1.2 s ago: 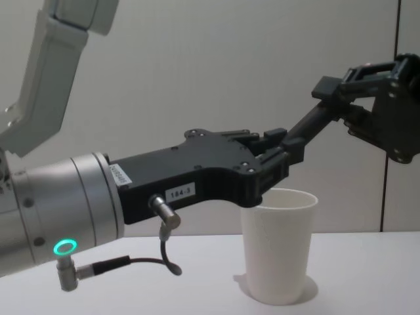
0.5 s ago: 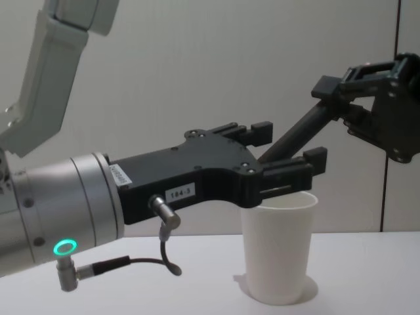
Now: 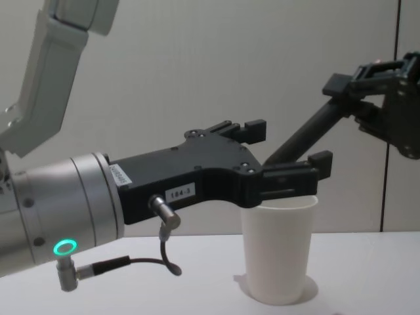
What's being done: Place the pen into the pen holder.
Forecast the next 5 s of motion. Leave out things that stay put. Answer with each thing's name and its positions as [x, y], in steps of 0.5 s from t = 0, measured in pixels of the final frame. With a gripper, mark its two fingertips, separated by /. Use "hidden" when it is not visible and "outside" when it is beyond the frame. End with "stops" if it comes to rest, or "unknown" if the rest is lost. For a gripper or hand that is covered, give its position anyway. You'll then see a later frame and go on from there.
black marker pen with red ends: [318, 125] [356, 117] [367, 93] [368, 83] [358, 99] [346, 113] [335, 124] [323, 141] [304, 184] [286, 228] [283, 236]
right gripper: [333, 86]/[346, 108] [370, 80]/[383, 100] [383, 55]/[395, 72] [380, 45]/[393, 60] [360, 66]/[375, 72] [344, 82]/[360, 86] [331, 95]/[348, 98] [318, 106]/[338, 109] [308, 114]/[341, 112] [297, 121]/[345, 116] [322, 112]/[374, 108]

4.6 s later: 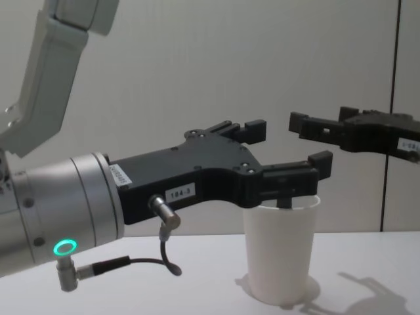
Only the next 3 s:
left gripper: [325, 164]/[260, 130] [325, 164]/[260, 130] [314, 161]/[249, 131] [277, 160]/[215, 135] [241, 161]/[180, 138] [225, 161]/[163, 139] [209, 161]/[147, 140]
right gripper: [295, 122]/[345, 116] [328, 109]/[381, 106] [341, 117]/[394, 114] [359, 165]/[418, 157] [363, 173]/[419, 164] stops

